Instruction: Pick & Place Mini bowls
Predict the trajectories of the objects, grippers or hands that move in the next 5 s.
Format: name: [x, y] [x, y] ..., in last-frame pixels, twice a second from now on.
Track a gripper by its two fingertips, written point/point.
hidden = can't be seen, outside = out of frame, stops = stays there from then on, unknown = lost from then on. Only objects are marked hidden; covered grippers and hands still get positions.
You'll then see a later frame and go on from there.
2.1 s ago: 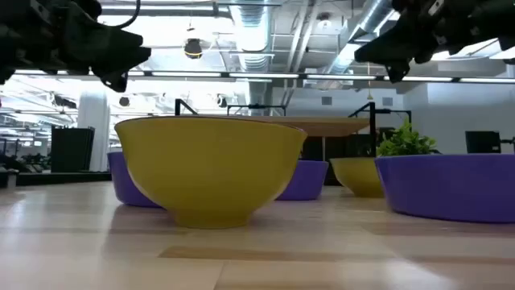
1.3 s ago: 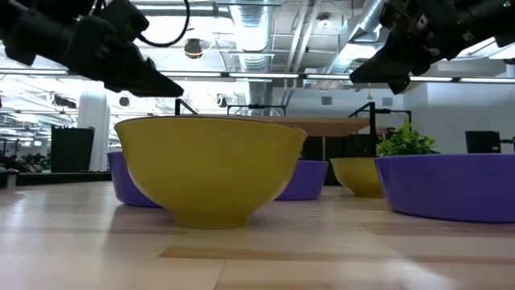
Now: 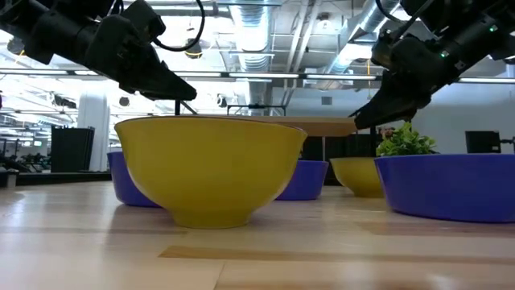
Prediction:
robot's right gripper: [357, 125]/[358, 129] [364, 133]/[368, 138] [387, 147]/[393, 149] [388, 148]/[394, 150] [387, 150]/[392, 151] [388, 151]/[393, 152] [389, 164]/[394, 164] [391, 171]/[396, 171] stops

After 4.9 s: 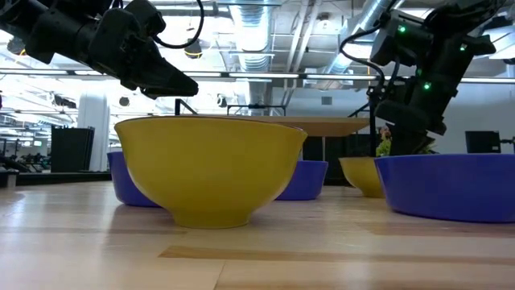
yellow mini bowl with patterned interior: [381, 177] [380, 175] [379, 173] [377, 170] [375, 163] [367, 138] [343, 92] [325, 69] [316, 72] [307, 75] [303, 77]
robot's left gripper: [198, 89]/[196, 85] [198, 89]/[196, 85] [198, 89]/[196, 85] [198, 89]/[196, 85] [198, 89]/[196, 85] [198, 89]/[196, 85] [199, 87]/[196, 83] [210, 65]/[206, 69] [231, 23]/[228, 31] [249, 23]/[245, 32] [258, 49]/[249, 58]
robot's right gripper: [392, 170]/[393, 170] [391, 168]/[392, 168] [386, 158]/[386, 158] [382, 153]/[382, 153] [378, 148]/[378, 148] [368, 121]/[368, 121] [348, 84]/[348, 84] [326, 64]/[326, 64] [323, 66]/[323, 66] [310, 92]/[310, 92] [307, 91]/[307, 91]

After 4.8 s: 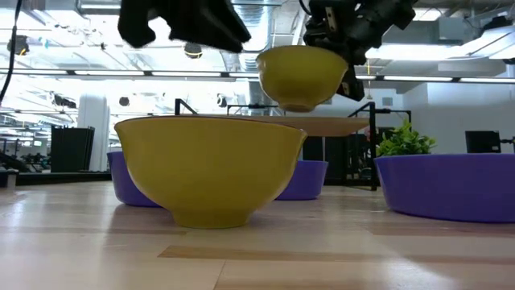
yellow mini bowl with patterned interior: [302, 77] [304, 77] [307, 77] [308, 75] [307, 69] [309, 68] [309, 67] [307, 65] [306, 64] stops
robot's left gripper: [249, 40]/[240, 47] [261, 50]/[252, 59] [262, 48]/[252, 57] [263, 44]/[253, 52] [268, 53]/[258, 60] [270, 56]/[259, 62] [266, 57]/[264, 58] stops
robot's right gripper: [307, 91]/[307, 91] [309, 89]/[309, 89] [311, 89]/[311, 89] [310, 87]/[310, 87] [309, 82]/[309, 82] [309, 81]/[309, 81] [306, 79]/[306, 80] [301, 75]/[302, 76] [302, 75]/[302, 76] [302, 74]/[303, 78] [300, 71]/[303, 82]

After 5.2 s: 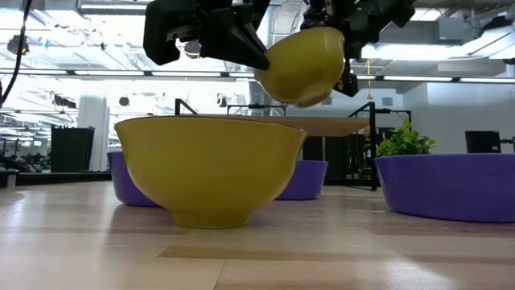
yellow mini bowl with patterned interior: [300, 67] [296, 74] [290, 83] [283, 93] [275, 86] [266, 67] [257, 48] [235, 72] [224, 79] [227, 99] [223, 105]
robot's left gripper: [265, 61]/[264, 61] [263, 62]/[263, 62] [261, 64]/[261, 64] [254, 84]/[254, 84] [255, 86]/[255, 86] [255, 75]/[254, 75] [241, 39]/[241, 39] [225, 66]/[225, 66] [219, 67]/[219, 68] [222, 87]/[222, 87] [217, 94]/[217, 94]
robot's right gripper: [299, 74]/[302, 84] [298, 69]/[301, 79] [308, 51]/[311, 61] [327, 49]/[330, 56] [344, 40]/[344, 40] [383, 58]/[383, 58] [392, 73]/[392, 73] [392, 73]/[392, 73] [392, 75]/[392, 75] [390, 95]/[390, 95] [390, 96]/[390, 96]

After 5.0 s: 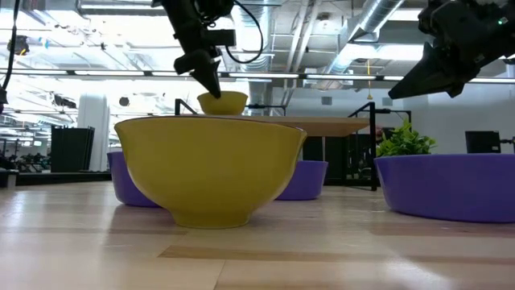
robot's left gripper: [217, 94]/[217, 94] [217, 94]/[217, 94] [217, 93]/[217, 94] [217, 92]/[215, 95] [216, 92]/[215, 95] [214, 78]/[213, 82] [214, 42]/[213, 45] [220, 29]/[217, 29] [204, 53]/[198, 52] [205, 98]/[197, 103] [204, 106]/[198, 111]

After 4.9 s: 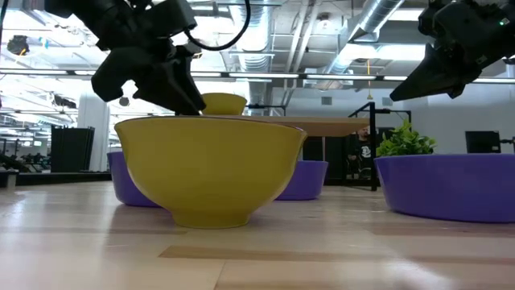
robot's left gripper: [204, 106]/[197, 112] [206, 104]/[199, 110] [204, 109]/[197, 116] [197, 120]/[189, 127] [201, 129]/[194, 137] [203, 133]/[196, 140] [199, 138]/[192, 146] [199, 142]/[191, 150] [199, 142]/[191, 150] [206, 150]/[197, 159] [207, 150]/[199, 160]
robot's right gripper: [391, 98]/[391, 98] [383, 110]/[383, 110] [379, 120]/[379, 120] stops

